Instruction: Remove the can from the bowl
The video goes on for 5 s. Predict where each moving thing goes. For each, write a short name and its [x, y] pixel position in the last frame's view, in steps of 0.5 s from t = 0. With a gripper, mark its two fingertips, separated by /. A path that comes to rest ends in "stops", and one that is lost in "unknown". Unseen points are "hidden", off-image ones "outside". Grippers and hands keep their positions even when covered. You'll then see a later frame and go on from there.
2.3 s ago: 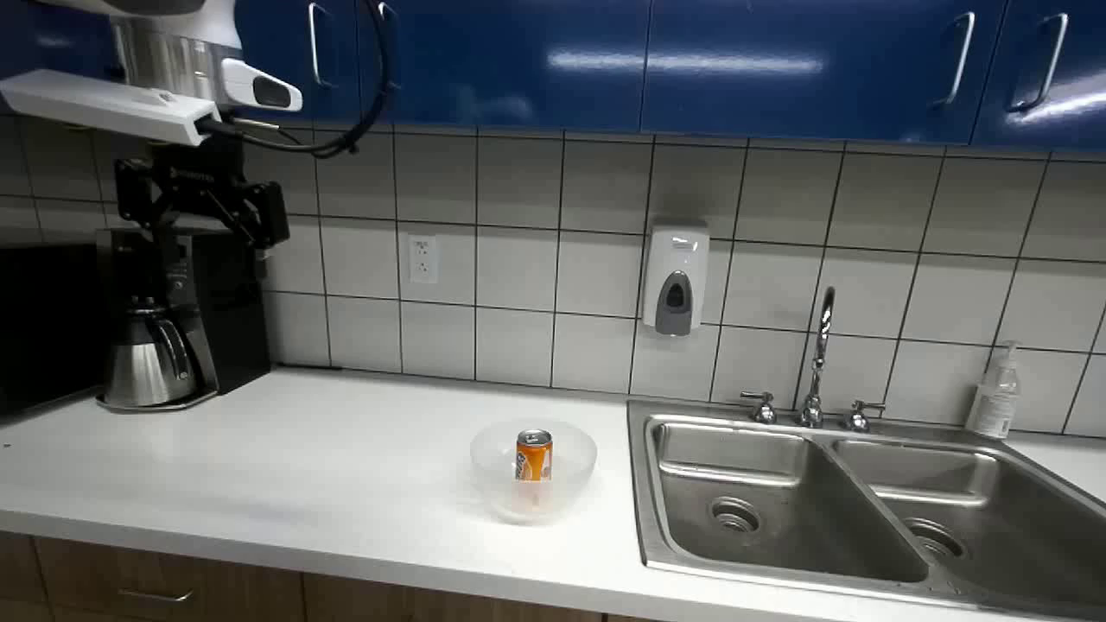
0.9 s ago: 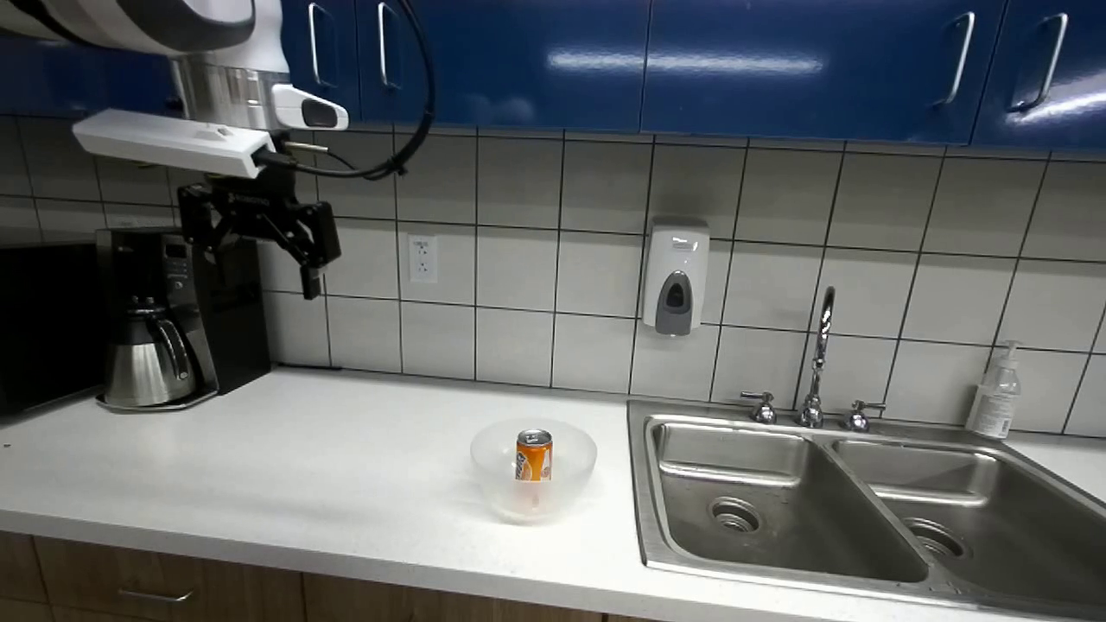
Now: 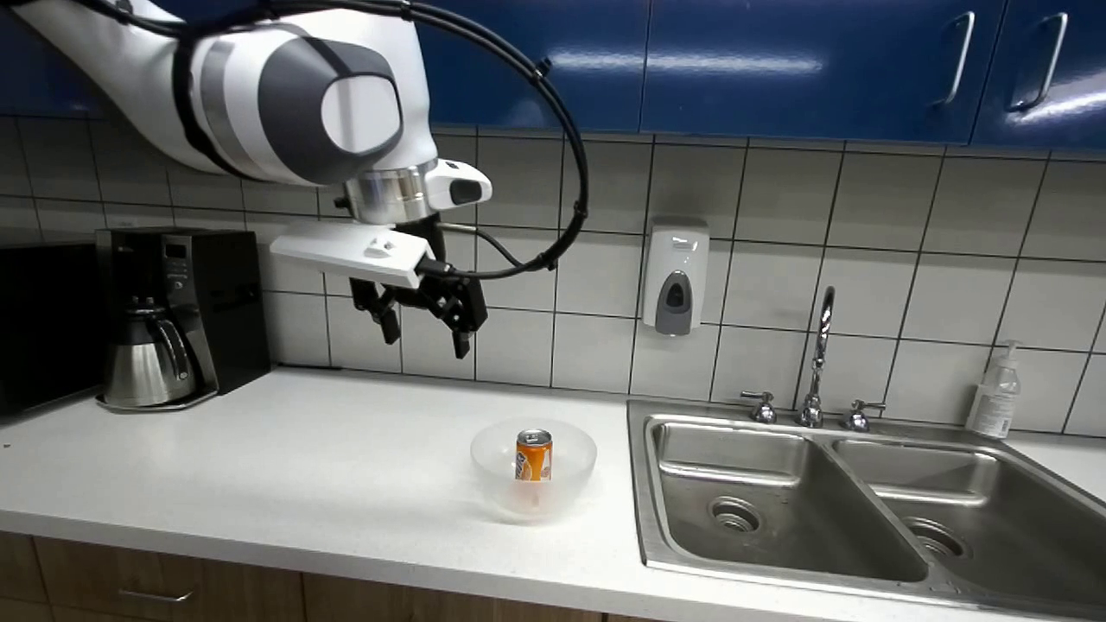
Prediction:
gripper: [462, 353]/[395, 342] [519, 386]/[458, 372] [548, 411]/[491, 397] [561, 437]/[507, 425] [561, 450]/[512, 440] [555, 448]/[509, 439] [564, 442]/[518, 433] [565, 444]/[520, 435] [555, 456]/[509, 444] [553, 456]/[509, 445] [547, 459]/[517, 451]

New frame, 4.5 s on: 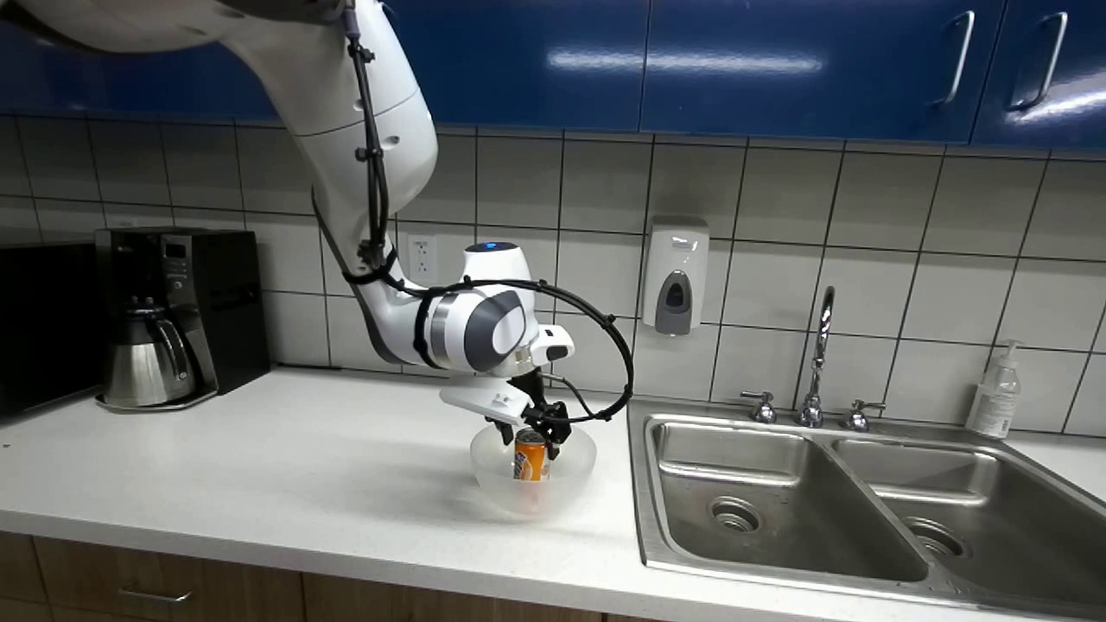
orange soda can: [531, 468] [524, 468] [524, 466] [517, 442] [500, 408] [462, 384] [423, 390] [385, 408] [347, 425] [340, 444] [334, 463]
gripper: [553, 456]/[510, 445] [547, 460]/[517, 451] [547, 460]/[516, 451] [543, 438]/[512, 430] [524, 404]/[493, 396] [487, 374]/[456, 368] [434, 378]/[403, 371] [392, 395]/[360, 388] [372, 418]/[338, 412] [362, 435]/[327, 432] [359, 449]/[323, 447]

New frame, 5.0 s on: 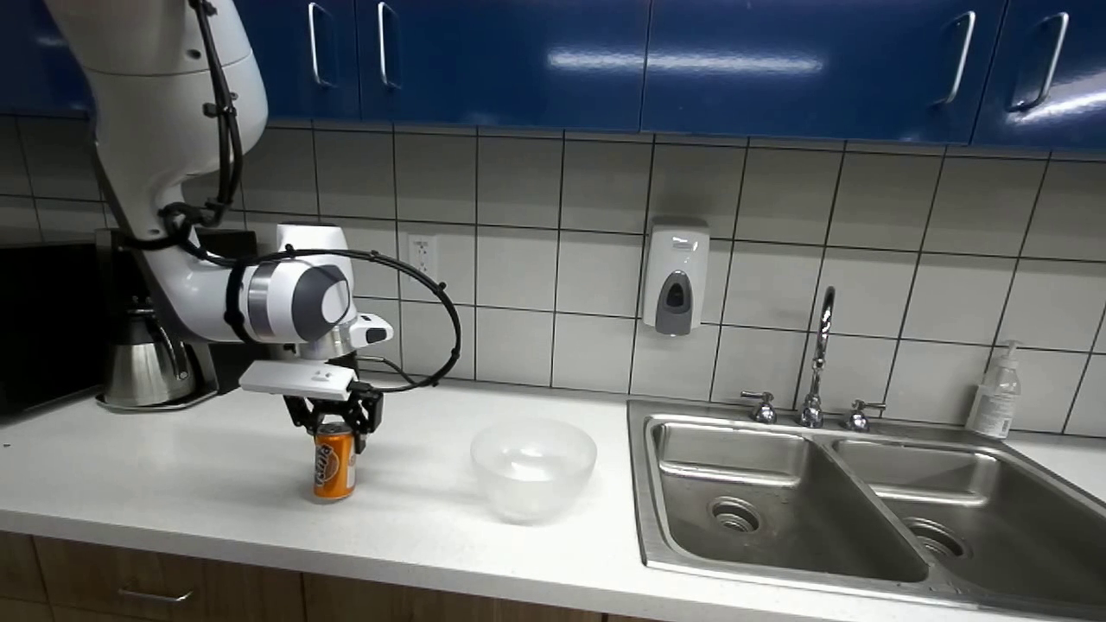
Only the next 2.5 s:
gripper: [359, 449]/[323, 447] [362, 448]/[312, 446] [366, 439]/[311, 436] [365, 407]/[310, 405] [339, 382]/[281, 376] [316, 361]/[248, 353]

